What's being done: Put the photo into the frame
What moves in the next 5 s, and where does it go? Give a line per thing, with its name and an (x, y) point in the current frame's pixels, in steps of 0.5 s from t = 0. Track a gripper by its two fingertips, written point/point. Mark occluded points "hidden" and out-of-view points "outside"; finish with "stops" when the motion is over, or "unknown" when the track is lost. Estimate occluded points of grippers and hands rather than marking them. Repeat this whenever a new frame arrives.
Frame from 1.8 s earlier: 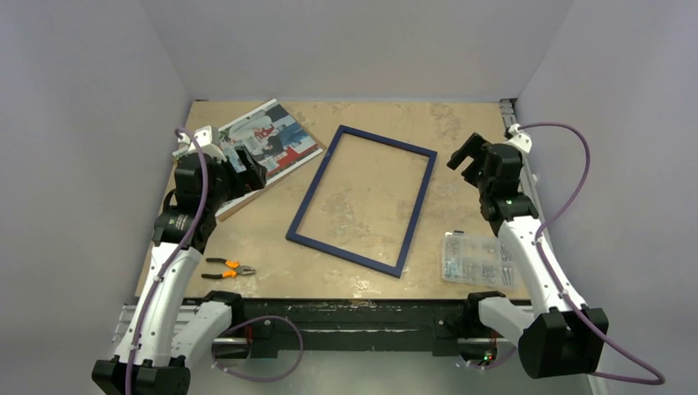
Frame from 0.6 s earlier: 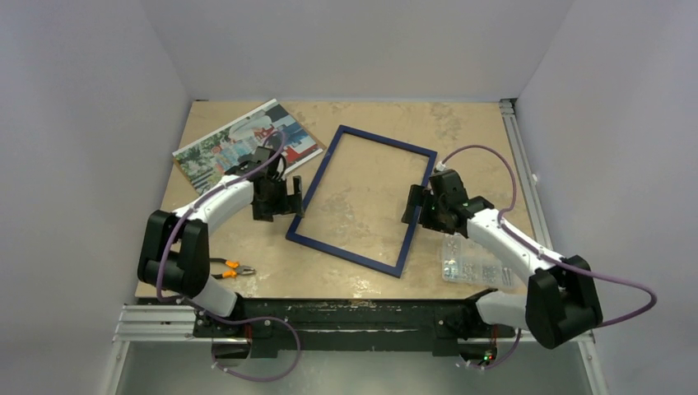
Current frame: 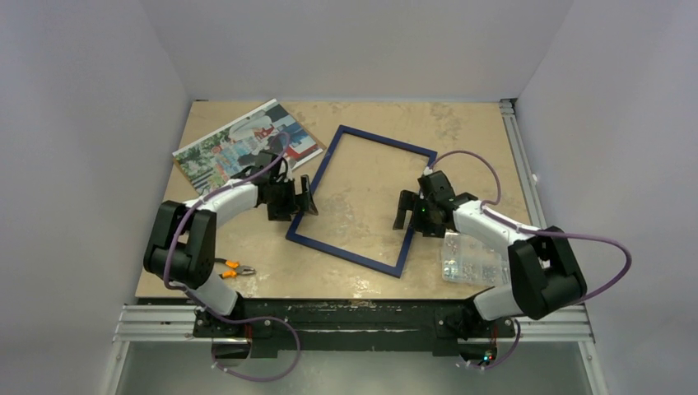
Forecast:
blue picture frame: (365, 197) (370, 197) (373, 198) (373, 200) (376, 201) (380, 201) (380, 201) (380, 201) (382, 198) (381, 186) (380, 180)
robot's left gripper: (293, 219)/(317, 214) (310, 221)/(330, 217) (308, 232)/(330, 228) (308, 234)/(330, 230) (313, 233)/(333, 229) (317, 236)/(339, 231) (299, 242)/(322, 238) (314, 238)/(327, 237) (324, 231)/(328, 231) (325, 220)/(329, 220) (324, 213)/(328, 212)
robot's right gripper: (395, 227)/(421, 234) (396, 218)/(422, 225) (397, 215)/(426, 221) (397, 214)/(425, 220) (397, 216)/(425, 221) (396, 213)/(424, 218) (398, 204)/(427, 210) (404, 211)/(432, 220) stops

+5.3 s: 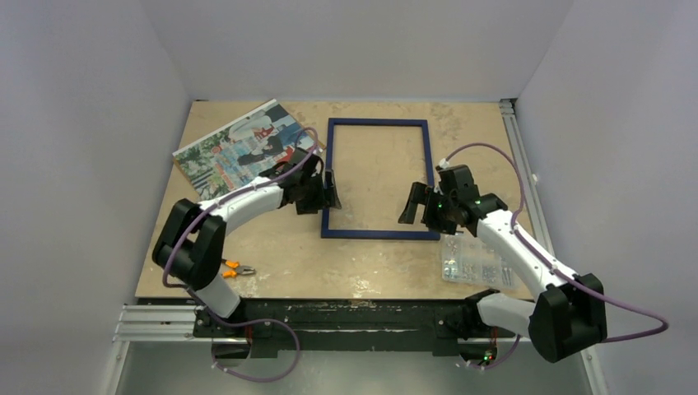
blue picture frame: (380, 179) (380, 179) (380, 179) (380, 179) (380, 179) (382, 179) (392, 185) (399, 191) stops
clear plastic parts box: (478, 259) (478, 259) (494, 262) (505, 264) stops
robot's left gripper: (319, 211)/(339, 206) (297, 194)/(323, 188) (292, 196)/(319, 190) (296, 204)/(322, 198) (311, 224)/(329, 221) (328, 220)/(332, 220) (339, 227)/(343, 226) (345, 234)/(350, 234) (336, 237)/(362, 234) (325, 210)/(350, 205) (274, 183)/(296, 170)
robot's right gripper: (400, 220)/(427, 228) (399, 250)/(428, 258) (419, 249)/(448, 261) (433, 242)/(462, 257) (420, 234)/(449, 246) (414, 227)/(442, 238) (413, 225)/(441, 237) (413, 225)/(441, 237) (413, 225)/(441, 236) (410, 220)/(438, 230) (407, 221)/(435, 230)

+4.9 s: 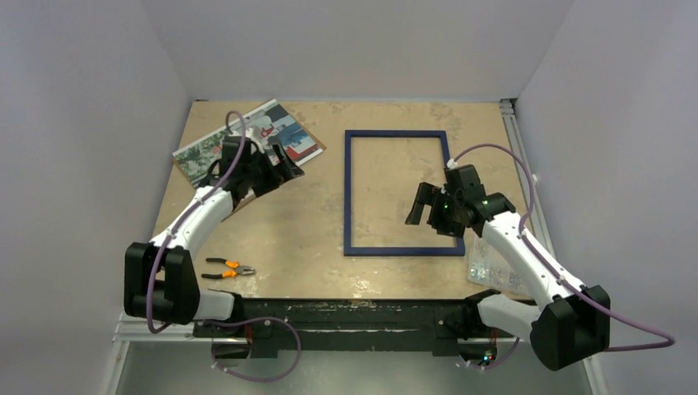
robot's left gripper: (280, 184)/(302, 173) (235, 171)/(260, 157) (230, 190)/(256, 179) (230, 186)/(256, 177) (236, 195)/(263, 187) (244, 198)/(272, 194) (252, 192)/(282, 191) (258, 173)/(287, 170) (257, 158)/(284, 150) (260, 164)/(277, 157) (251, 168)/(267, 161)
robot's right gripper: (408, 220)/(436, 230) (405, 221)/(432, 231) (403, 223)/(431, 232) (403, 224)/(430, 233) (404, 226)/(432, 235) (404, 227)/(432, 234) (395, 220)/(422, 229) (347, 188)/(373, 194) (318, 158)/(341, 164) (308, 153)/(330, 159) (305, 145)/(324, 155)

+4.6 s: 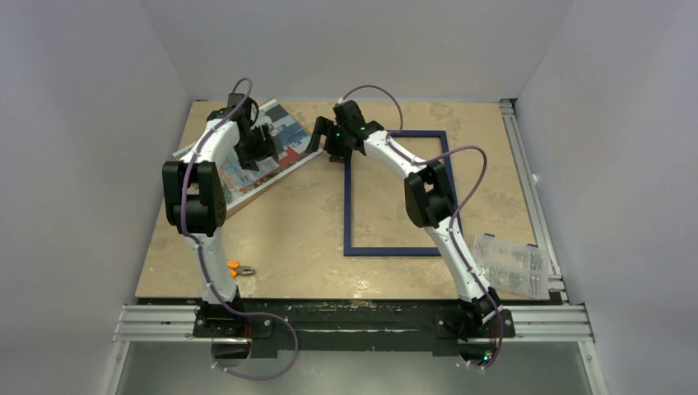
robot's left gripper: (261, 169)/(277, 161) (252, 170)/(267, 163) (253, 176)/(267, 170) (252, 178)/(267, 173) (253, 178)/(266, 174) (253, 187)/(266, 185) (252, 198)/(264, 196) (260, 192)/(275, 188) (241, 174)/(250, 172) (244, 190)/(248, 190) (258, 201)/(261, 201)
robot's right gripper: (307, 150)/(328, 158) (304, 144)/(323, 155) (304, 139)/(320, 153) (303, 138)/(317, 151) (302, 142)/(315, 154) (304, 143)/(318, 155) (309, 128)/(328, 136) (315, 151)/(335, 159) (313, 166)/(334, 174) (309, 175)/(329, 182) (307, 176)/(327, 185)

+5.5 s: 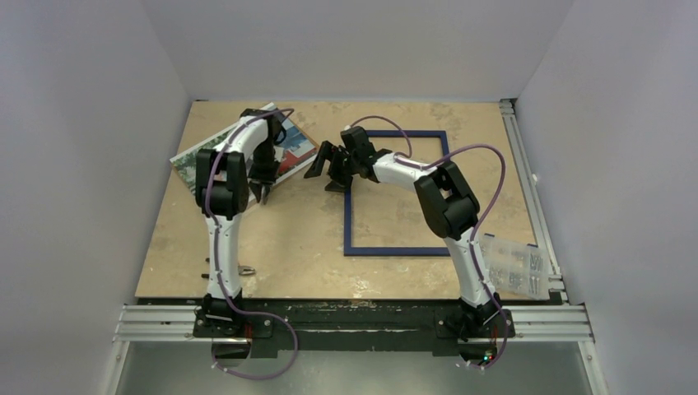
transparent glazing sheet: (244, 159) (244, 159) (244, 159) (244, 159) (244, 159) (244, 159) (244, 159) (244, 159) (244, 159) (251, 163) (261, 160)
robot's left gripper: (262, 203)/(265, 203) (254, 176)/(257, 175) (243, 191)/(247, 190) (241, 194)/(243, 194) (241, 194)/(243, 194) (242, 194)/(244, 194) (245, 194)/(246, 194) (246, 196)/(247, 196) (247, 197)/(248, 197) (244, 191)/(250, 192) (241, 153)/(267, 149)
robot's right gripper: (306, 176)/(324, 187) (302, 158)/(322, 167) (314, 151)/(334, 160) (308, 146)/(326, 155) (302, 149)/(317, 160) (302, 155)/(312, 166) (302, 163)/(310, 174) (296, 169)/(305, 178) (291, 182)/(298, 190) (295, 191)/(295, 191) (301, 180)/(301, 180)

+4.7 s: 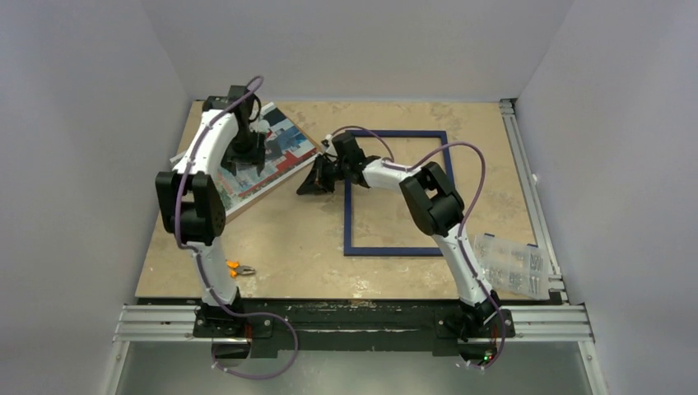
transparent glazing sheet: (255, 166) (275, 163) (316, 173) (349, 182) (358, 187) (363, 190) stops
robot's left gripper: (239, 174)/(259, 174) (253, 152)/(279, 146) (279, 178)/(300, 170) (292, 205)/(313, 200) (299, 221)/(321, 218) (297, 229)/(320, 226) (286, 225)/(310, 222) (307, 231)/(313, 229) (314, 240)/(318, 239) (319, 240)/(323, 238) (322, 240)/(325, 239)
robot's right gripper: (298, 192)/(298, 192) (306, 171)/(306, 171) (359, 187)/(359, 187) (389, 189)/(389, 189) (412, 176)/(417, 177) (415, 157)/(441, 161) (406, 194)/(426, 201) (398, 220)/(414, 232) (395, 220)/(406, 234) (381, 215)/(388, 226) (370, 207)/(372, 212)

